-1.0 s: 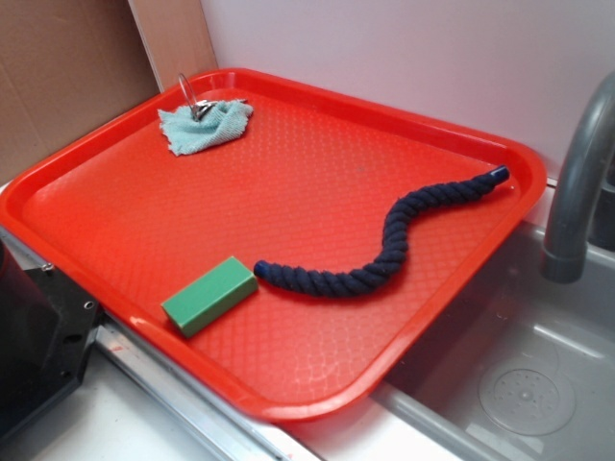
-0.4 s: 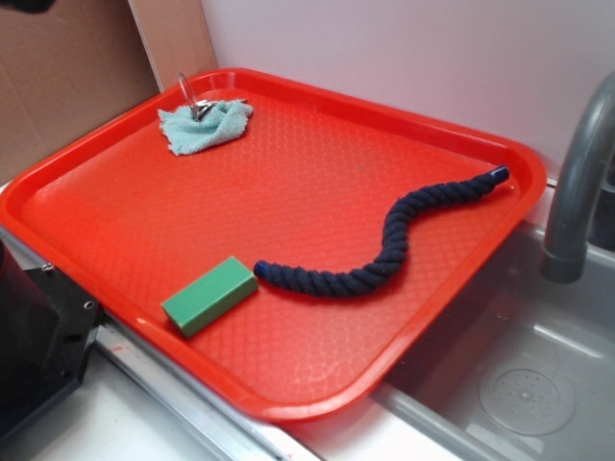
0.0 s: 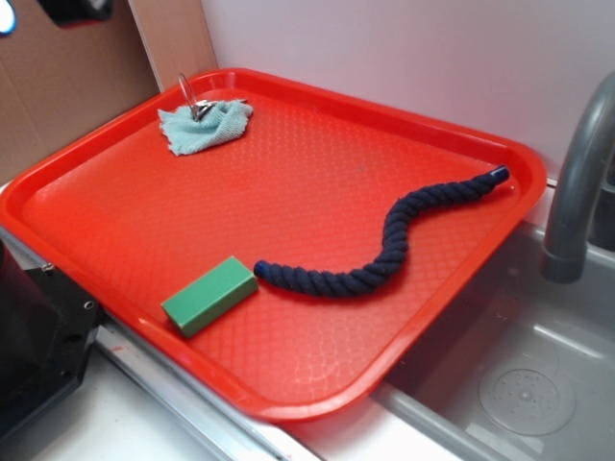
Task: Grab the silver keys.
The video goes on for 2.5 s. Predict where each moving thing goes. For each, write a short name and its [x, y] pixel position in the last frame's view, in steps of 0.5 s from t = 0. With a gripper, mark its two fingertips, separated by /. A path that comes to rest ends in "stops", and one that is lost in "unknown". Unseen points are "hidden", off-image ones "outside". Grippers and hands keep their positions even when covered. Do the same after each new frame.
robot's right gripper: [17, 37]/[94, 24] [107, 79]/[178, 63] [132, 93]/[196, 80] [159, 98]/[217, 89] [181, 111]/[208, 108] [181, 96]/[198, 95]

